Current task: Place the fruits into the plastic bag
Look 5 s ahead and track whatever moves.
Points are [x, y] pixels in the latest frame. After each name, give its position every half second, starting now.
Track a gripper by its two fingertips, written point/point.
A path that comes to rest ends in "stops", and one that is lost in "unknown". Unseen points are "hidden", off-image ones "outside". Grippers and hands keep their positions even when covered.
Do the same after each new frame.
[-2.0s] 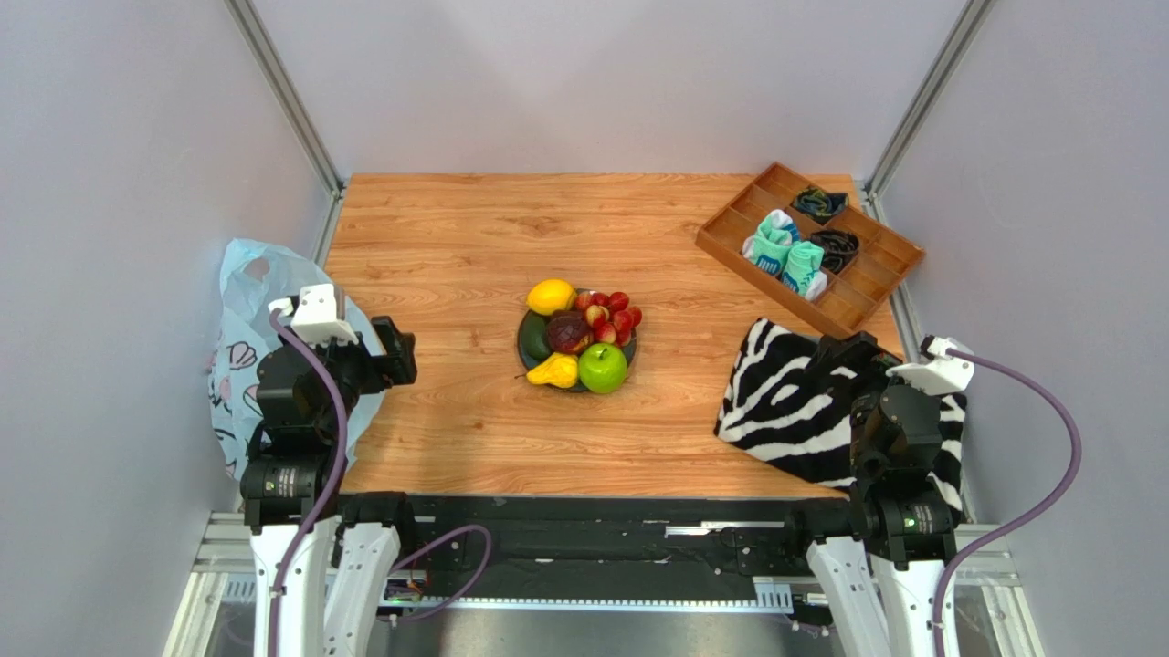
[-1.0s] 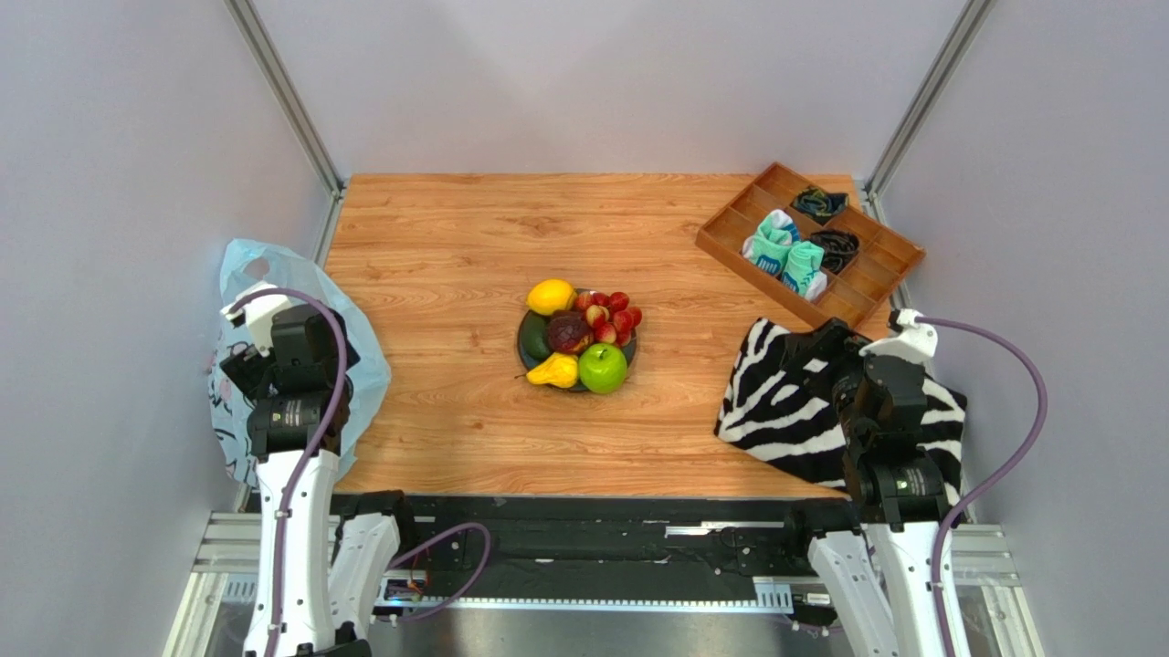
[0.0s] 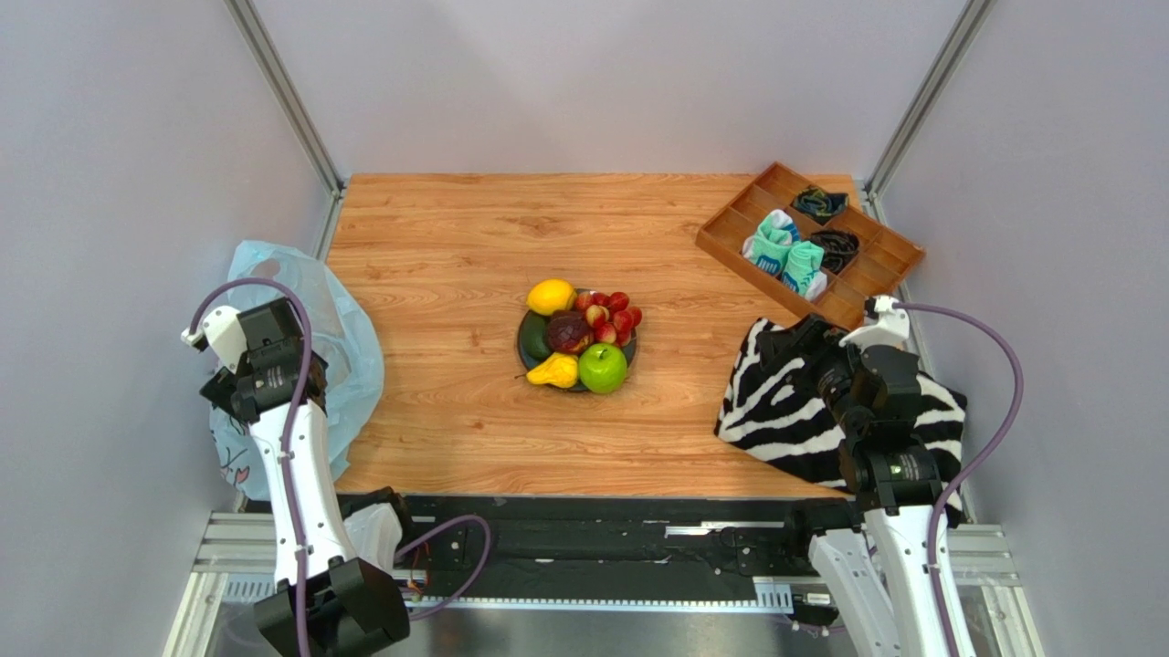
light blue plastic bag: [292, 363] [296, 362] [296, 364] [296, 367] [306, 358] [354, 319] [422, 316] [430, 329] [433, 325] [438, 288] [433, 275]
robot's left gripper: [254, 418]/[290, 376] [309, 396]/[309, 396] [239, 390]/[284, 347] [210, 403]/[254, 361] [248, 381]/[267, 365] [324, 307]/[324, 307] [376, 286]/[376, 286] [385, 293]/[385, 293] [361, 295]/[399, 290] [309, 311]/[364, 291] [389, 377]/[422, 343]
robot's right gripper: [759, 335]/[801, 350] [759, 337]/[801, 352] [764, 328]/[807, 341] [758, 315]/[800, 327] [757, 316]/[798, 327] [723, 313]/[757, 316] [607, 332]/[648, 312] [524, 302]/[561, 263] [490, 277]/[490, 277] [483, 224]/[483, 224] [483, 220]/[483, 220]

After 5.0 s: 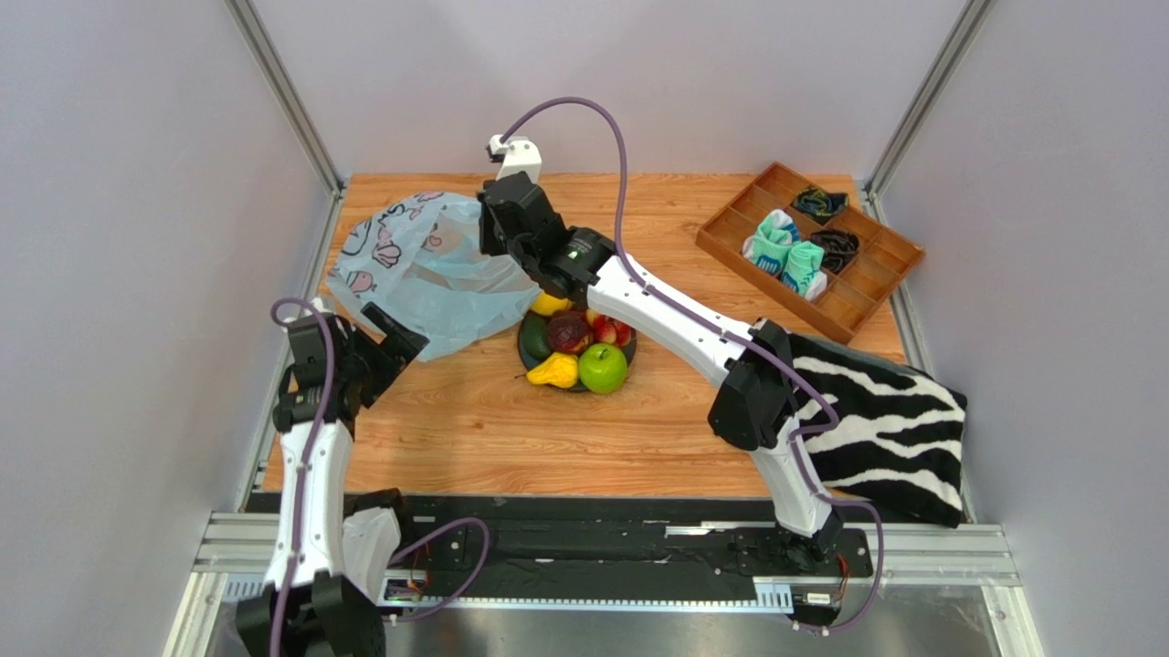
light blue plastic bag: [433, 274] [445, 273] [444, 266] [408, 269] [423, 291] [402, 332] [395, 336] [384, 341] stops
robot's left gripper: [393, 374]/[424, 339] [413, 363]/[437, 330] [441, 332]/[441, 332] [366, 242]/[366, 242] [382, 288]/[382, 288] [381, 298]/[381, 298] [369, 303]/[369, 303] stops
robot's right gripper: [485, 221]/[485, 220] [501, 215]/[502, 215] [502, 232]/[502, 232] [516, 236]/[516, 236] [509, 241]/[511, 240] [471, 266]/[515, 256] [526, 260]/[579, 247] [590, 353]/[642, 338] [585, 376]/[635, 358] stops

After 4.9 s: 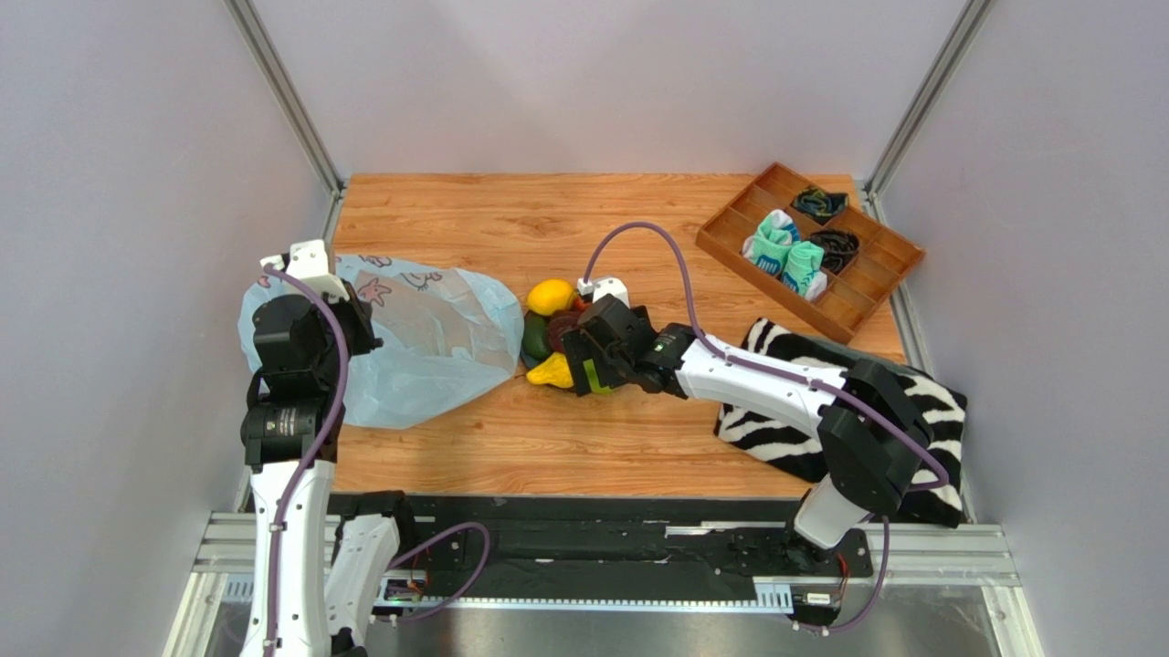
green apple: [603, 367] [603, 367] [604, 368] [609, 373] [621, 377] [531, 303] [445, 313] [416, 328] [423, 340] [422, 358] [422, 360]
robot's right gripper: [579, 378]/[629, 360] [581, 380]/[629, 362] [586, 377]/[625, 363] [592, 381]/[631, 366] [606, 393]/[646, 377] [534, 322]/[572, 305] [417, 335]/[448, 317] [405, 349]/[437, 332] [396, 354]/[439, 331] [413, 351]/[456, 327] [480, 328]/[531, 305]

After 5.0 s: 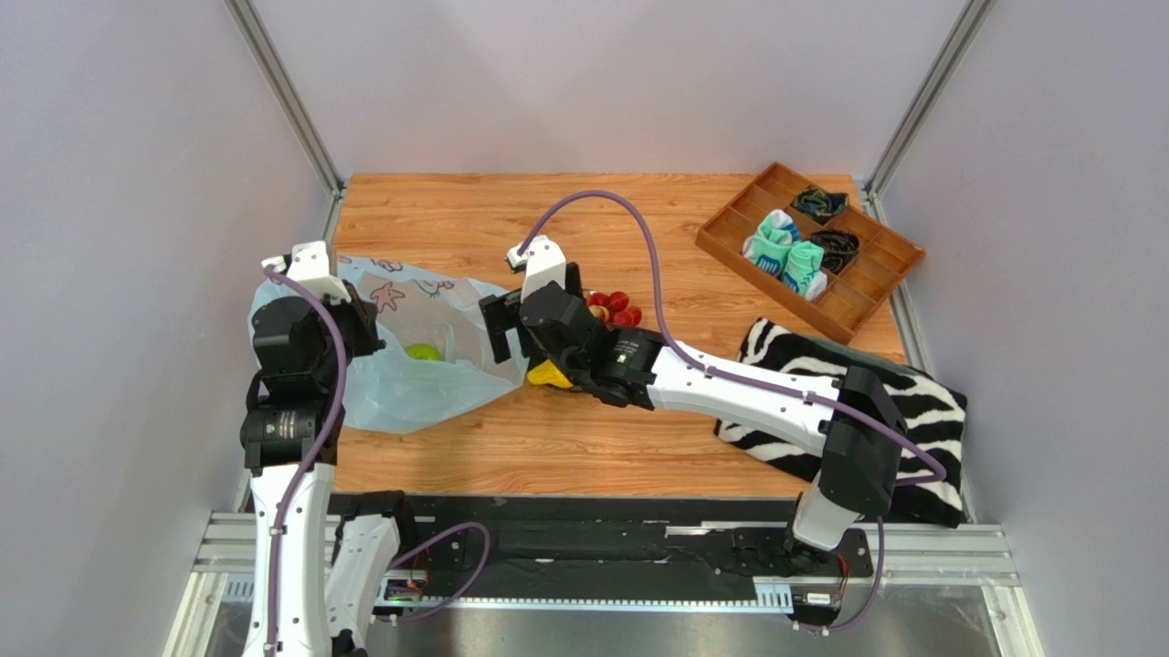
dark red apple: hidden hidden hidden hidden hidden hidden hidden hidden [490, 310] [433, 324] [418, 325]
robot's right gripper: [493, 325]/[547, 303] [540, 329]/[594, 310] [541, 338]/[592, 318] [541, 344]/[590, 322] [543, 343]/[590, 321] [548, 341]/[591, 321] [553, 340]/[587, 323] [553, 335]/[588, 319] [482, 315]/[518, 299] [420, 338]/[453, 321] [398, 343]/[430, 329]

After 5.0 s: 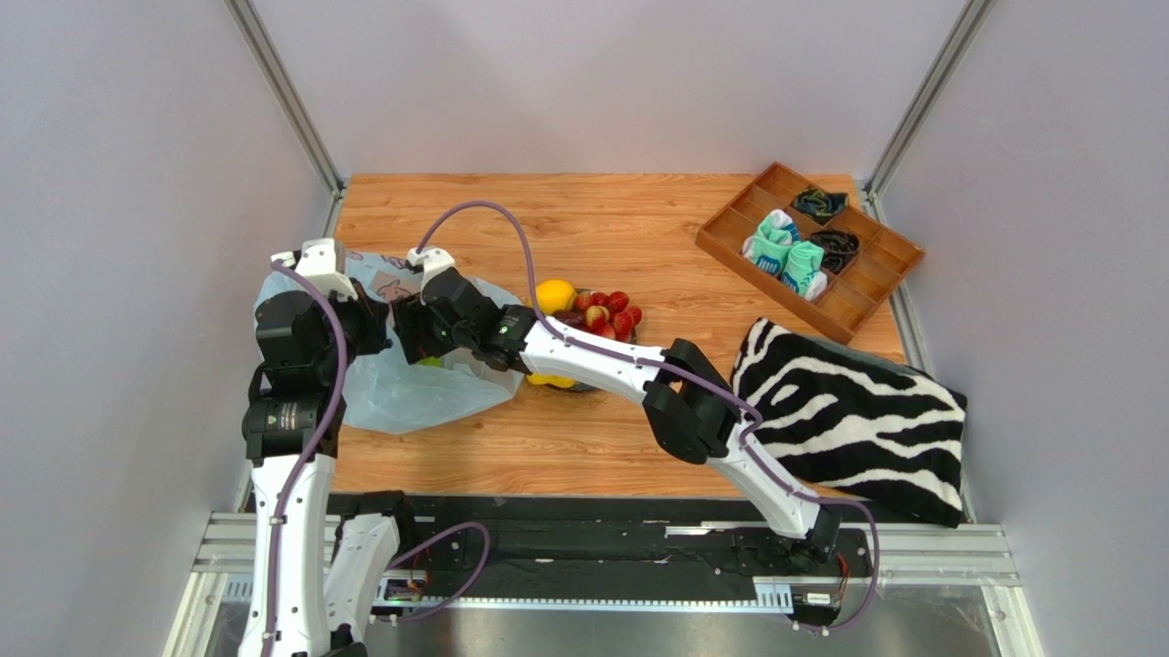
light blue plastic bag: [389, 341] [389, 341] [391, 341] [393, 341] [391, 341] [387, 327] [364, 343] [391, 341] [400, 339] stops
dark red apple: [417, 325] [422, 330] [426, 334] [426, 334] [425, 334] [415, 331] [426, 349] [444, 349] stops
robot's left gripper: [387, 304]/[387, 304] [388, 304]/[388, 304] [387, 305]/[387, 305] [384, 304]/[384, 304] [384, 305]/[384, 305] [321, 282]/[321, 282] [328, 310]/[328, 310] [339, 309]/[339, 309] [346, 308]/[346, 308] stops
robot's right gripper: [398, 344]/[430, 329] [391, 352]/[436, 331] [411, 353]/[455, 331] [476, 347]/[525, 325] [500, 360]/[530, 346] [457, 289]/[457, 289] [431, 281]/[432, 281] [423, 322]/[461, 297] [532, 303]/[580, 282] [574, 330]/[609, 320] [545, 361]/[584, 348]

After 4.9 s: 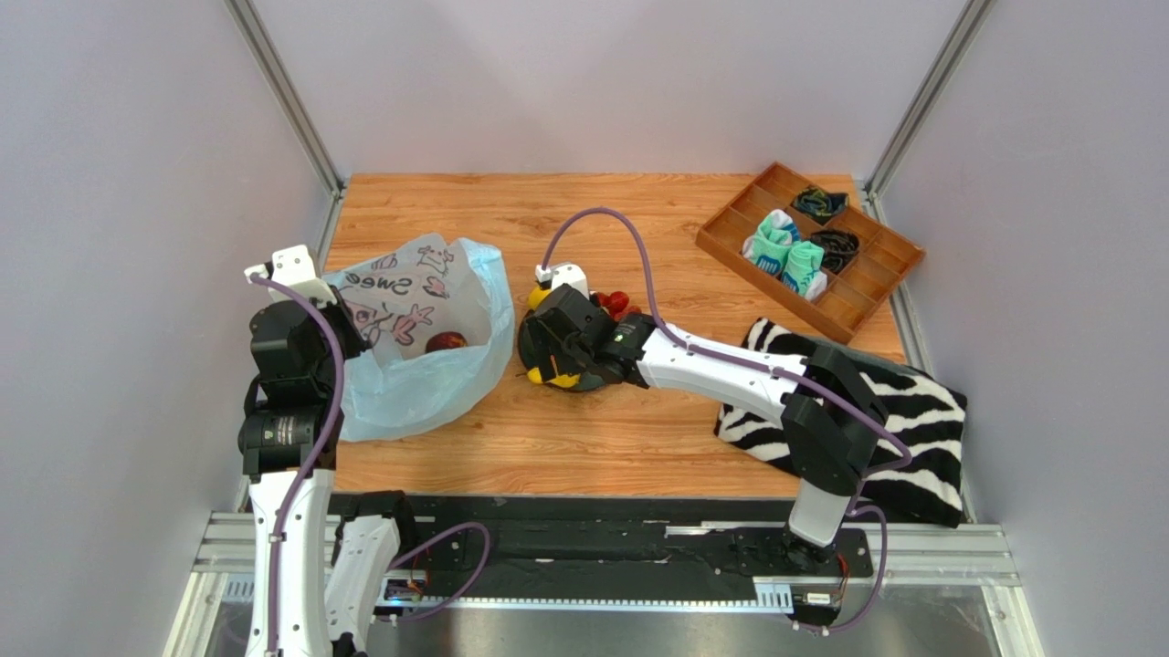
yellow pear: [557, 369] [557, 369] [557, 369] [557, 368] [555, 365] [555, 363] [554, 359] [567, 325] [491, 308] [428, 309] [408, 330]
robot's right gripper: [545, 361]/[582, 347] [551, 373]/[591, 364] [549, 370]/[585, 366] [549, 374]/[583, 372] [553, 372]/[575, 371] [555, 372]/[573, 371] [557, 370]/[575, 368] [572, 348]/[590, 346] [512, 298]/[531, 290] [425, 313]/[443, 302] [421, 336]/[436, 326]

